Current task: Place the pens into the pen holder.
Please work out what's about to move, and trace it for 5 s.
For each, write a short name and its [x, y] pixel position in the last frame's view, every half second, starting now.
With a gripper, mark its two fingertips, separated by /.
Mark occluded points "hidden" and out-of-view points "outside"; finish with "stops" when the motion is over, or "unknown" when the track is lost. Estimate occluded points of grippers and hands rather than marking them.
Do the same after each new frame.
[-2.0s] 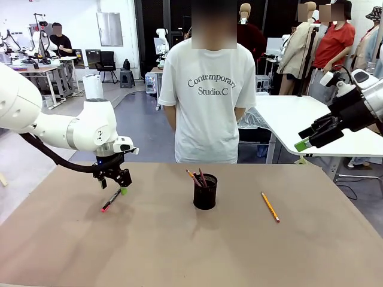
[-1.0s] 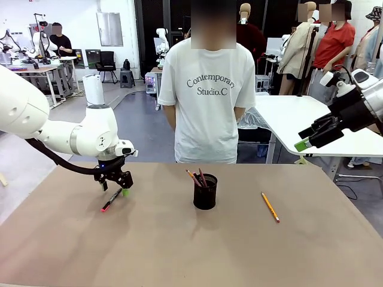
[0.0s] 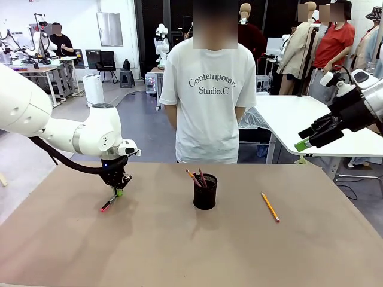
black marker with pink ends: [111, 201] [118, 199] [120, 181] [120, 171] [119, 157] [118, 151] [123, 150] [140, 139] [166, 134] [194, 141] [199, 143]
robot's left gripper: [119, 195]/[116, 194] [126, 194]/[124, 193] [130, 172]/[129, 172] [127, 163]/[127, 163] [125, 149]/[125, 147] [121, 144]/[122, 142] [126, 142]/[126, 141] [140, 133]/[141, 131] [171, 125]/[172, 123] [196, 133]/[197, 131] [199, 136]/[200, 134]

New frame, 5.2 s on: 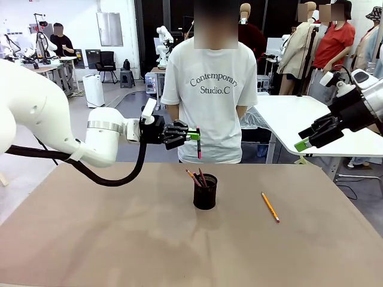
black marker with pink ends: [199, 143] [207, 158] [202, 187] stops
robot's left gripper: [199, 136]/[200, 134] [208, 151]/[208, 149] [208, 154]/[211, 149] [204, 157]/[210, 144] [201, 158]/[209, 142] [198, 161]/[206, 145] [169, 160]/[178, 148] [134, 157]/[142, 145] [121, 153]/[125, 139] stops

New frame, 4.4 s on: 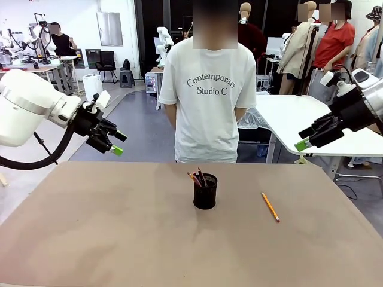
robot's right gripper: [301, 137]/[297, 148] [301, 137]/[297, 148] [301, 137]/[297, 148] [288, 141]/[279, 145] [284, 144]/[266, 143] [280, 159]/[259, 162] [276, 163]/[256, 167] [277, 163]/[256, 167] [278, 182]/[255, 184] [280, 195]/[257, 198] [281, 199]/[257, 201]

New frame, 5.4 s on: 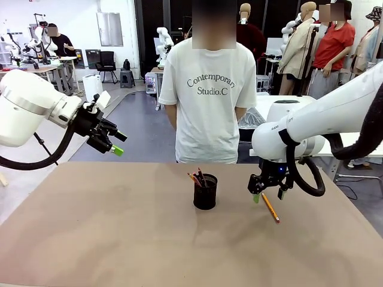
yellow pencil with red eraser: [271, 207] [271, 207] [271, 207] [271, 207] [269, 207] [267, 208] [260, 205] [259, 176] [261, 152] [264, 142] [263, 143]
robot's right gripper: [280, 199]/[256, 202] [274, 199]/[251, 200] [275, 199]/[252, 199] [273, 200]/[254, 200] [266, 199]/[259, 199] [264, 199]/[262, 199] [254, 196]/[253, 196] [254, 174]/[253, 173] [259, 134]/[258, 133] [268, 130]/[268, 130] [266, 131]/[266, 131]

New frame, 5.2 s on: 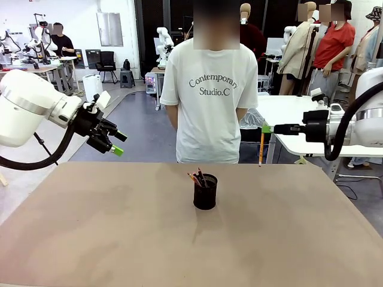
yellow pencil with red eraser: [262, 143] [234, 132] [214, 141] [203, 151] [204, 150] [205, 153] [205, 160] [206, 182] stops
robot's right gripper: [262, 129]/[261, 129] [235, 114]/[235, 114] [213, 128]/[212, 128] [202, 139]/[200, 139] [202, 137]/[201, 138] [203, 142]/[202, 143] [202, 148]/[202, 149] [205, 153]/[203, 156] [210, 151]/[204, 159] [213, 149]/[206, 160] [213, 149]/[206, 160]

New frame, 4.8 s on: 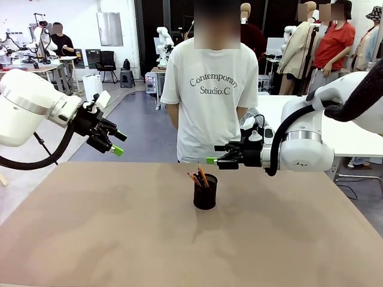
robot's right gripper: [213, 149]/[206, 160] [218, 151]/[212, 164] [245, 150]/[243, 165] [271, 150]/[276, 165] [283, 141]/[291, 153] [285, 139]/[293, 150] stops

